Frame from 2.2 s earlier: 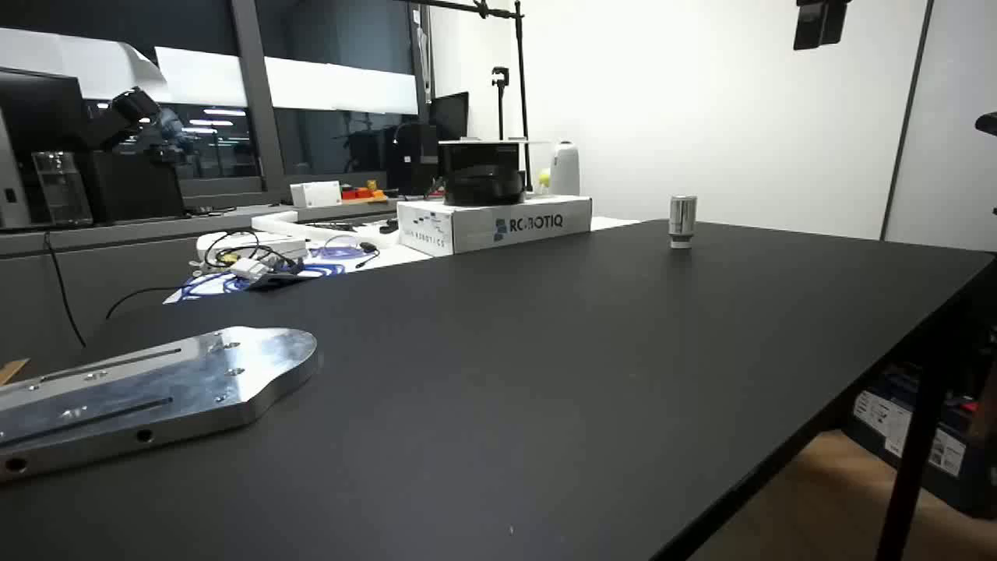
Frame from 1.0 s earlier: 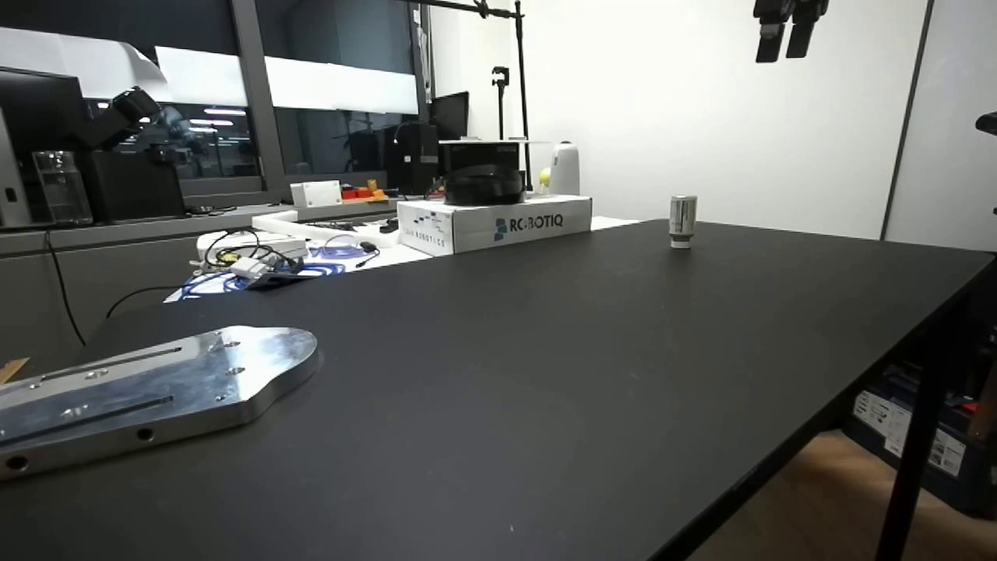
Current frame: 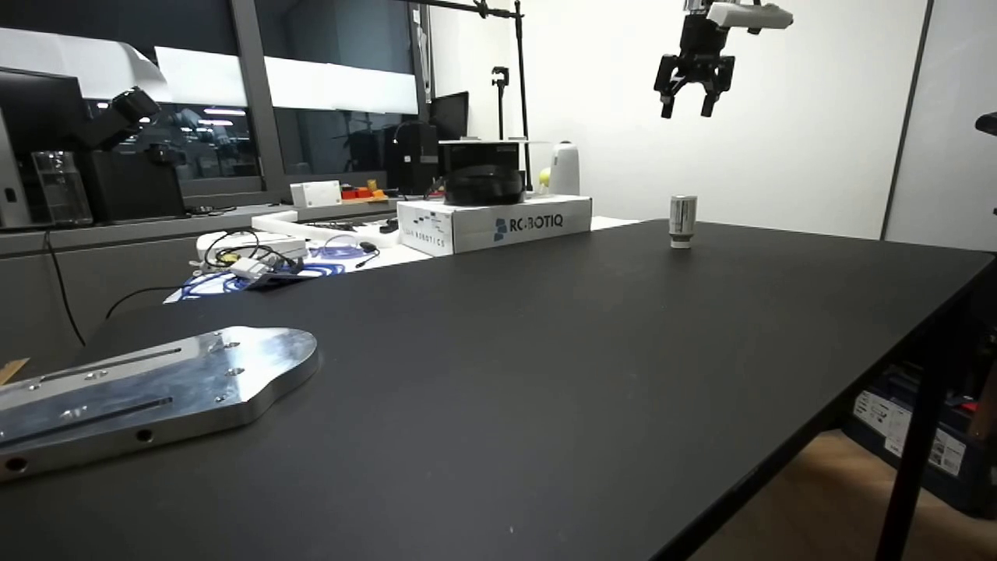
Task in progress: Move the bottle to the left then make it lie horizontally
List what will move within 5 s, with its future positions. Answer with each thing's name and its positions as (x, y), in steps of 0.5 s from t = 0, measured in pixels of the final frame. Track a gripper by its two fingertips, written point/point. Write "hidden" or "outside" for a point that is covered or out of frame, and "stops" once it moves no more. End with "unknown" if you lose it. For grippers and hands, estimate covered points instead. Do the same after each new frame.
white bottle: (682, 221) (682, 221) (682, 221) (682, 221) (681, 220) (668, 195) (653, 167) (689, 205) (718, 232) (721, 247) (721, 254)
gripper: (704, 116)/(668, 118) (689, 146)/(653, 149) (691, 181)/(656, 187) (701, 198)/(665, 205) (694, 205)/(672, 210) (673, 170)/(653, 174) (664, 149)/(645, 154) (698, 184)/(682, 189) (729, 212)/(713, 218) (733, 225)/(717, 231) (738, 220)/(715, 228)

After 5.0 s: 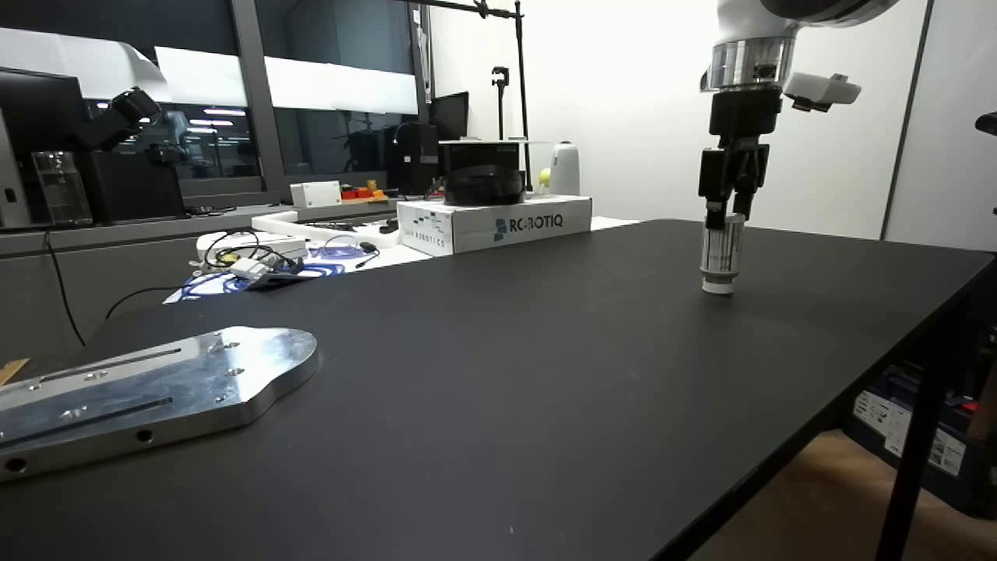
gripper: (738, 220)/(715, 228) (751, 184)/(723, 190) (750, 181)/(723, 188) (745, 191)/(722, 201) (748, 192)/(728, 204) (761, 202)/(745, 216) (762, 203)/(745, 216) (754, 210)/(736, 223) (744, 216)/(726, 229) (738, 230)/(724, 241) (736, 234)/(725, 243)

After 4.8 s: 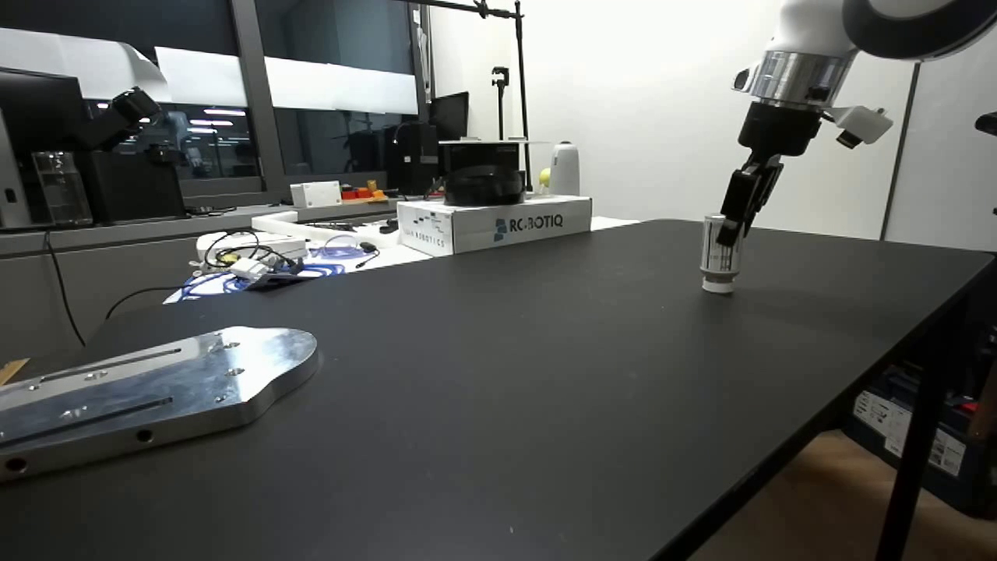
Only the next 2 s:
white bottle: (721, 254) (730, 247) (750, 246) (777, 262) (796, 274)
gripper: (735, 235)/(725, 243) (739, 233)/(726, 239) (767, 220)/(752, 222) (799, 252)/(783, 251) (787, 266)/(772, 267)

